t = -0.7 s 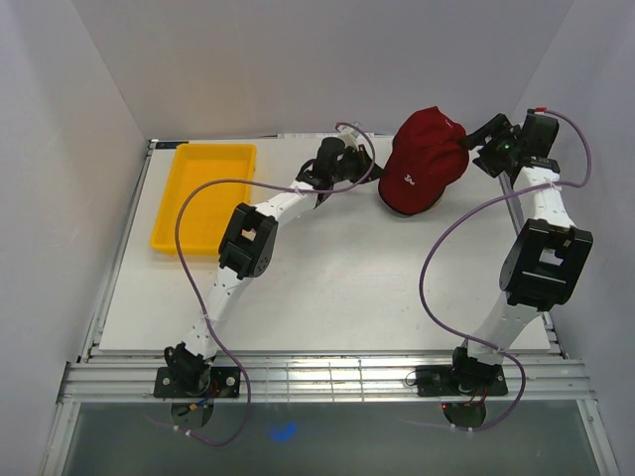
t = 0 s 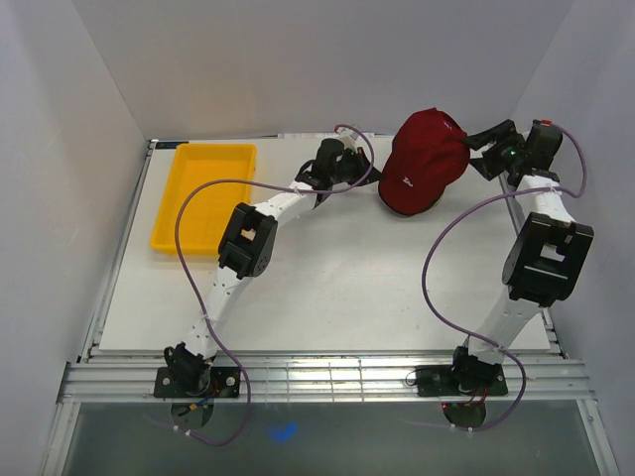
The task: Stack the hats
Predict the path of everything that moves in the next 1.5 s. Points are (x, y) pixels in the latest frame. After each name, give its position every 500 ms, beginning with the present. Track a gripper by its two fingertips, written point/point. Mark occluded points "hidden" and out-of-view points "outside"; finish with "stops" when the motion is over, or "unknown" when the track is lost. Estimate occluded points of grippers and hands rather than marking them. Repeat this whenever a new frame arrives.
robot's left gripper: (383, 177)/(383, 177) (382, 178)/(382, 178) (371, 185)/(375, 185) (354, 153)/(361, 152)
robot's right gripper: (463, 140)/(471, 159) (465, 133)/(472, 153) (468, 121)/(476, 141) (474, 123)/(483, 143)

